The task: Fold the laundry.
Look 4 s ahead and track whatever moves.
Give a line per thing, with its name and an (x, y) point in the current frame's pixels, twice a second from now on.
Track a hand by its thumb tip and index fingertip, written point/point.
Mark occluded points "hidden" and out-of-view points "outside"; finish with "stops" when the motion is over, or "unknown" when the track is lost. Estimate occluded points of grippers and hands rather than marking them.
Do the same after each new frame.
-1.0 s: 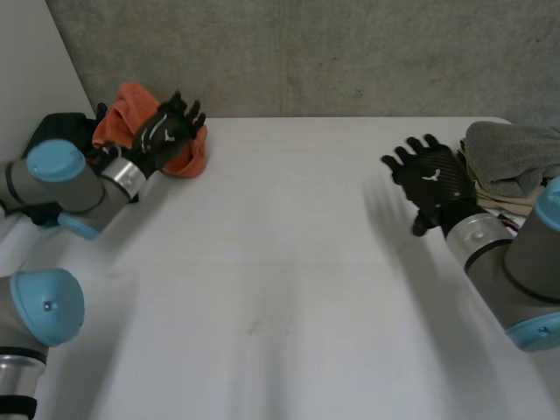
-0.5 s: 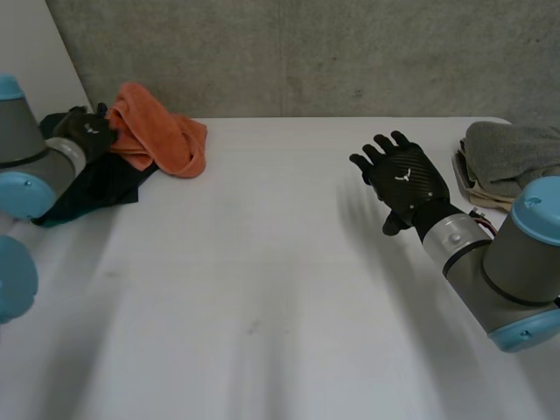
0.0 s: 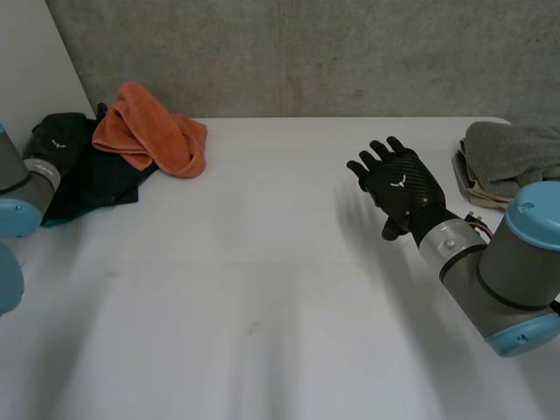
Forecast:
black garment: (86, 166) (90, 147) (95, 164) (112, 169) (173, 132) (271, 271) (271, 270) (273, 270) (297, 162)
orange towel: (153, 133) (161, 130) (163, 134) (165, 136) hidden (161, 140) stops
green cloth: (70, 186) (67, 179) (69, 175) stops
left robot hand: (82, 155)/(88, 132) (77, 82)/(84, 61) (85, 120)/(92, 100) (103, 137)/(112, 118) (163, 75)/(176, 52) (312, 193)/(328, 171) (178, 253)/(215, 178) (318, 229)/(333, 203) (239, 91)/(255, 59)
right robot hand: (388, 236)/(348, 164) (399, 223)/(364, 150) (400, 225)/(365, 152) (405, 223)/(371, 149) (419, 202)/(391, 125) (460, 184)/(452, 107) (412, 243)/(371, 173) (381, 236)/(353, 210) (444, 116)/(426, 83)

